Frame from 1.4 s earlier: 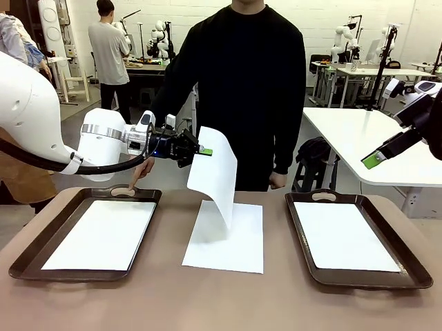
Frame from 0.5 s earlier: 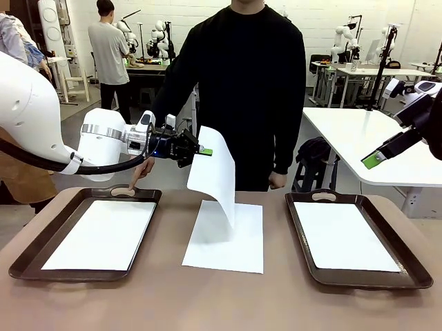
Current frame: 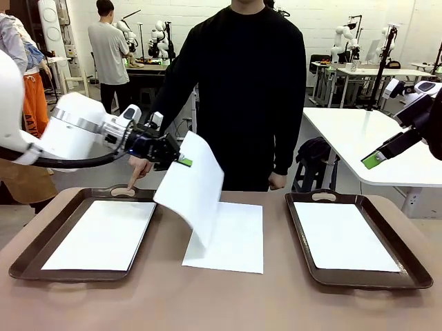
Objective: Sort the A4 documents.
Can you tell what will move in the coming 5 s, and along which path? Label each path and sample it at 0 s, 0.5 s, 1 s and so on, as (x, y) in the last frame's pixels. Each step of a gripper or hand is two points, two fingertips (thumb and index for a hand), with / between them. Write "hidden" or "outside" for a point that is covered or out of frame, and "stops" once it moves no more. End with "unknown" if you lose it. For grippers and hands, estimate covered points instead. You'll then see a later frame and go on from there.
white A4 sheet: (194, 188) (166, 203) (138, 218) (110, 234) (103, 234) stops
hand on the left: (142, 175)/(128, 190) (142, 175)/(129, 190) (142, 176)/(129, 190) (143, 176)/(130, 190) (143, 176)/(130, 190) (143, 176)/(130, 190) (143, 175)/(130, 189) (143, 173)/(130, 187) (144, 170)/(131, 185) (167, 176)/(157, 185) (189, 181)/(183, 185)
robot's left gripper: (191, 166)/(191, 166) (160, 184)/(160, 185) (136, 201)/(136, 201) (104, 212)/(103, 212) (87, 217)/(87, 217) (90, 215)/(90, 215) (92, 213)/(87, 216) (94, 209)/(79, 216) (92, 207)/(68, 216) (91, 204)/(62, 215) (91, 204)/(63, 214)

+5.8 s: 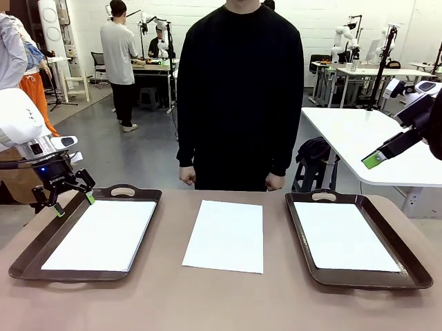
white A4 sheet: (227, 236) (227, 236) (227, 236) (227, 236) (227, 236) (227, 236) (227, 236) (227, 236) (231, 231) (235, 225) (220, 169)
hand on the left: (194, 182)/(190, 185) (195, 182)/(191, 185) (195, 182)/(191, 185) (195, 182)/(191, 185) (195, 182)/(191, 185) (195, 182)/(191, 185) (189, 179)/(184, 181) (188, 174)/(182, 177) (194, 180)/(190, 184) (200, 189)/(200, 194) (188, 153)/(195, 162)
hand on the right: (266, 185)/(269, 190) (266, 185)/(269, 190) (267, 185)/(270, 190) (267, 185)/(270, 190) (267, 185)/(270, 190) (267, 185)/(270, 190) (265, 178)/(269, 185) (263, 173)/(267, 181) (259, 177)/(264, 190) (253, 184)/(261, 203) (246, 156)/(241, 169)
robot's left gripper: (91, 204)/(63, 214) (93, 201)/(64, 210) (111, 161)/(85, 164) (107, 136)/(88, 137) (108, 143)/(91, 141) (99, 150)/(82, 149) stops

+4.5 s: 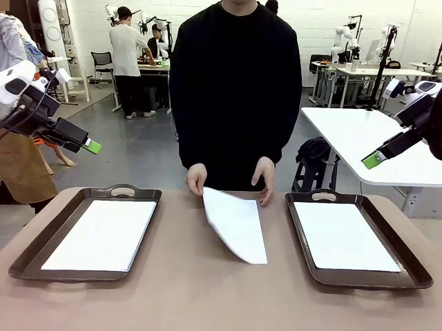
white A4 sheet: (235, 225) (220, 169) (216, 141) (218, 136) (221, 133) (222, 129) (222, 128) (221, 126) (220, 126) (216, 130) (222, 113)
hand on the left: (200, 189)/(200, 194) (188, 153)/(195, 162) (185, 133)/(194, 145) (191, 129)/(198, 139) (196, 125)/(203, 135) (195, 121)/(203, 133) (194, 119)/(201, 132) (193, 115)/(198, 124) (191, 114)/(193, 119) (189, 121)/(186, 127) (191, 103)/(195, 107)
hand on the right: (253, 184)/(261, 203) (246, 156)/(241, 169) (248, 140)/(235, 151) (253, 134)/(239, 145) (257, 131)/(243, 141) (259, 129)/(244, 140) (258, 128)/(244, 140) (256, 127)/(247, 138) (254, 127)/(249, 135) (248, 125)/(249, 130) (251, 121)/(244, 126)

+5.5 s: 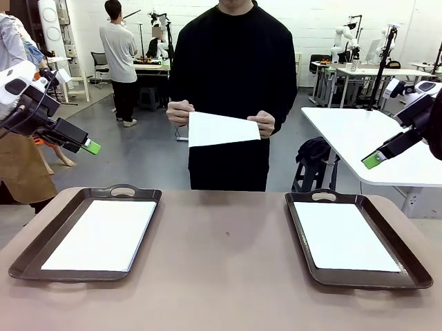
white A4 sheet: (221, 129) (227, 166) (231, 163) (235, 161) (239, 158) (237, 158) (235, 157) stops
hand on the left: (192, 106)/(194, 110) (184, 152)/(186, 159) (170, 157)/(163, 165) (156, 163)/(140, 172) (142, 169)/(117, 179) (141, 170)/(117, 179) (141, 171)/(116, 180) stops
hand on the right: (254, 118)/(247, 119) (249, 157)/(258, 158) (253, 157)/(262, 158) (258, 157)/(267, 158) (262, 157)/(271, 158) (261, 157)/(270, 158) (259, 157)/(269, 158) stops
robot's left gripper: (97, 151)/(79, 149) (97, 151)/(79, 149) (97, 151)/(79, 149) (97, 151)/(79, 149) (98, 151)/(80, 149) (135, 149)/(120, 161) (164, 149)/(152, 169) (189, 150)/(181, 174) (203, 149)/(197, 175) (208, 143)/(206, 171) (214, 148)/(213, 166)

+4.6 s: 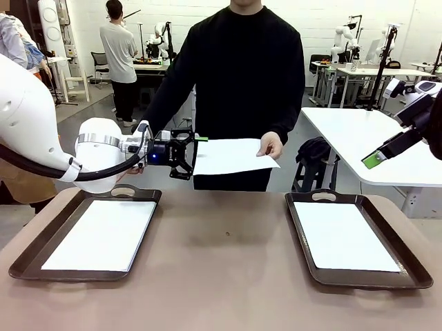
white A4 sheet: (232, 157) (232, 157) (233, 156) (233, 158) (233, 161) (228, 166) (219, 173) (217, 174) (216, 174) (187, 192) (146, 212)
hand on the left: (140, 172)/(115, 183) (141, 172)/(115, 183) (141, 172)/(115, 183) (141, 172)/(116, 183) (143, 172)/(117, 183) (144, 172)/(120, 183) stops
hand on the right: (258, 155)/(267, 157) (258, 155)/(267, 157) (257, 154)/(267, 157) (258, 154)/(267, 157) (261, 153)/(268, 158) (264, 163)/(269, 168) (267, 180)/(270, 183) (267, 184)/(270, 187) stops
robot's left gripper: (208, 142)/(206, 169) (215, 150)/(214, 165) (215, 155)/(215, 159) (214, 157)/(214, 157) (214, 158)/(214, 158) (214, 158)/(214, 158) (214, 158)/(214, 158) (214, 158)/(214, 158) (215, 158)/(215, 158) (179, 175)/(179, 176) (150, 196)/(150, 197)

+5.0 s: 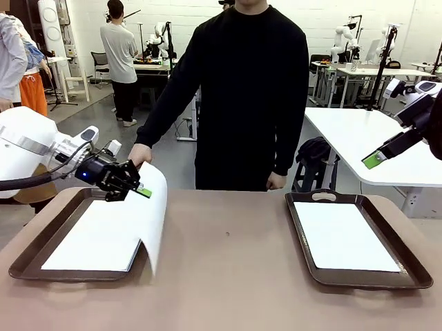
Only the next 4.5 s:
white A4 sheet: (146, 212) (137, 221) (121, 228) (111, 229) (109, 230) (104, 232) (102, 233) (101, 233) stops
hand on the left: (146, 174)/(122, 182) (146, 174)/(122, 181) (145, 174)/(121, 182) (144, 174)/(119, 183) (144, 174)/(119, 183) (143, 174)/(118, 183) (143, 173)/(120, 182) (152, 171)/(135, 179) (176, 173)/(165, 179) (195, 174)/(190, 179)
robot's left gripper: (150, 196)/(150, 197) (125, 205)/(124, 206) (107, 210)/(106, 210) (95, 215)/(95, 215) (94, 217)/(94, 217) (88, 219)/(87, 219) (94, 216)/(85, 221) (93, 211)/(71, 221) (91, 207)/(65, 218) (93, 204)/(64, 217)

